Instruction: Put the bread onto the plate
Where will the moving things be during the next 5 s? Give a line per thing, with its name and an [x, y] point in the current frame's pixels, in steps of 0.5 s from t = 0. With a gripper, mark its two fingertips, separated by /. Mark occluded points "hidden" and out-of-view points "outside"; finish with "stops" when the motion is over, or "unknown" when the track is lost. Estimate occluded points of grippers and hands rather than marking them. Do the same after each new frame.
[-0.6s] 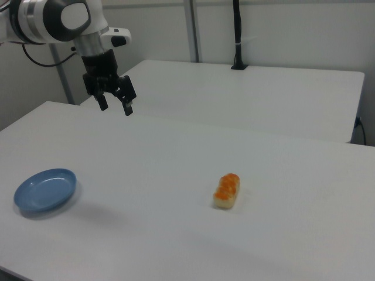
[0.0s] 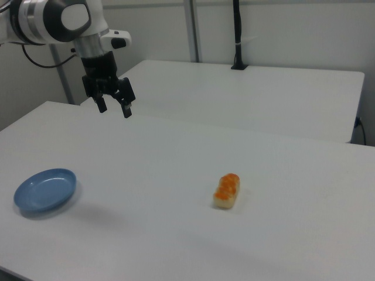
orange-topped bread: [227, 191] [227, 191] [227, 191] [227, 191] [218, 187] [177, 171] [136, 154] [101, 149] [78, 164] [55, 179] [44, 187]
gripper: [129, 117]/[107, 112] [133, 117]/[109, 113] [175, 129]/[147, 126] [228, 173]/[200, 168] [239, 197]/[213, 193] [230, 194]/[217, 191] [171, 161]/[163, 160] [95, 156]/[88, 155] [60, 177]/[53, 177] [47, 187]/[40, 186] [54, 173]/[38, 170]

